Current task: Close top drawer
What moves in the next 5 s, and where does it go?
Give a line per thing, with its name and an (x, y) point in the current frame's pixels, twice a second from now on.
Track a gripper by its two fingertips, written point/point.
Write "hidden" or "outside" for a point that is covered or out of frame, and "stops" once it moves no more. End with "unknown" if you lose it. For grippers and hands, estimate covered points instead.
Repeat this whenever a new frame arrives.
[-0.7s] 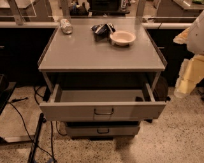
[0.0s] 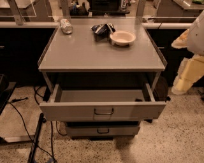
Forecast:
robot gripper with yellow fingers: (172, 45)/(174, 92) (167, 65)/(168, 90) (161, 85)/(162, 89) (151, 100)/(152, 104) (147, 108)/(148, 112) (145, 112)/(146, 115) (140, 116)/(141, 119) (138, 117)/(138, 120) (135, 118)/(136, 121) (133, 118)/(133, 121) (131, 115)/(131, 117)

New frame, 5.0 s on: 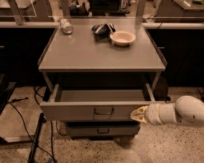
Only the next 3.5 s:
gray drawer with metal handle: (103, 101) (103, 98) (102, 95) (102, 92) (102, 90) stops
robot gripper with yellow fingers: (131, 115)/(131, 117) (129, 110)/(130, 113) (129, 105)/(129, 107) (129, 99)/(129, 102) (129, 96)/(130, 98) (130, 96)/(130, 98) (129, 101)/(129, 103) (128, 106)/(128, 108)

